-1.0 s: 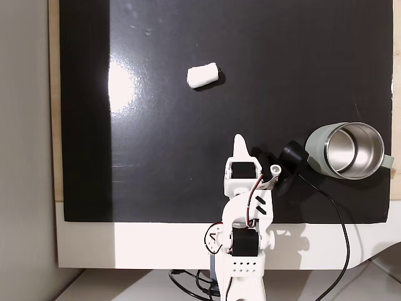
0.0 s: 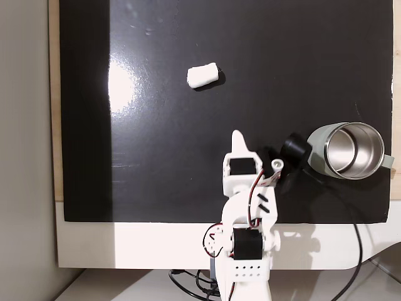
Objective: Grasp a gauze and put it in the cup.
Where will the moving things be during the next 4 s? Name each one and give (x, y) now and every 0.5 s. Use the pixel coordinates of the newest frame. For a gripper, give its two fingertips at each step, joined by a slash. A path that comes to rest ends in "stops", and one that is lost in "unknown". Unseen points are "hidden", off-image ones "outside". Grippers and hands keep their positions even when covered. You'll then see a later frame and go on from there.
white gauze roll: (202, 75) hidden hidden hidden hidden hidden (266, 97) (314, 116) (375, 141)
gripper: (238, 132)/(238, 132) (228, 90)/(229, 82) (204, 78)/(205, 54) (203, 80)/(204, 58) (208, 82)/(208, 78) (211, 72)/(212, 68) (250, 86)/(252, 80) (377, 149)/(382, 144) (385, 151)/(389, 146)

